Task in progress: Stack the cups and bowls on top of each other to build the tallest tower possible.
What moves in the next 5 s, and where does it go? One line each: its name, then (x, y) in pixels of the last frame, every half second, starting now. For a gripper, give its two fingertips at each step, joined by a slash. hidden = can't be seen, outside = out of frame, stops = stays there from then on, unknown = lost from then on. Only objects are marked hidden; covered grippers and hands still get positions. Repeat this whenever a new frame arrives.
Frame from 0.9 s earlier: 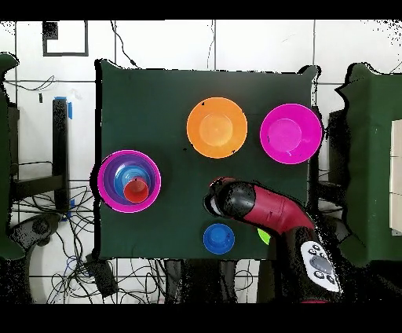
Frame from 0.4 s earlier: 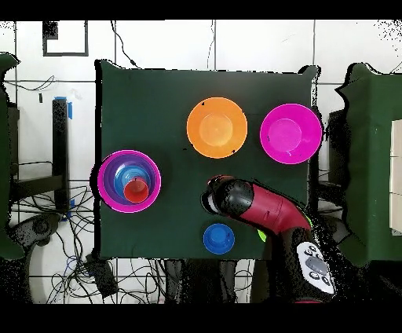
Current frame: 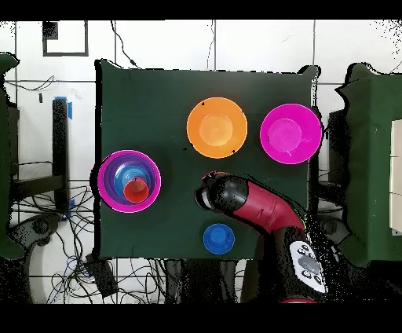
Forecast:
gripper: (215, 183)/(221, 194) (209, 183)/(215, 194) (210, 185)/(215, 196) (211, 186)/(216, 196) (214, 185)/(219, 196) (217, 192)/(222, 204) (221, 192)/(227, 204) (224, 190)/(229, 202) (224, 190)/(228, 202) (217, 188)/(221, 199) (208, 188)/(213, 199)

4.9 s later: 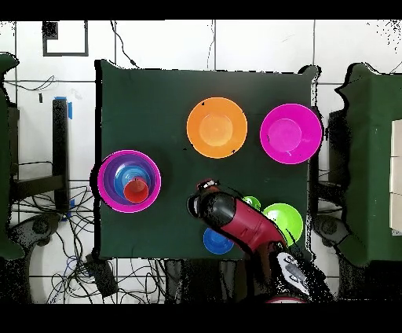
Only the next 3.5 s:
gripper: (210, 188)/(214, 199) (207, 190)/(211, 201) (209, 192)/(213, 203) (209, 191)/(214, 202) (205, 191)/(209, 203) (200, 193)/(205, 205) (206, 195)/(211, 208) (216, 194)/(220, 207)

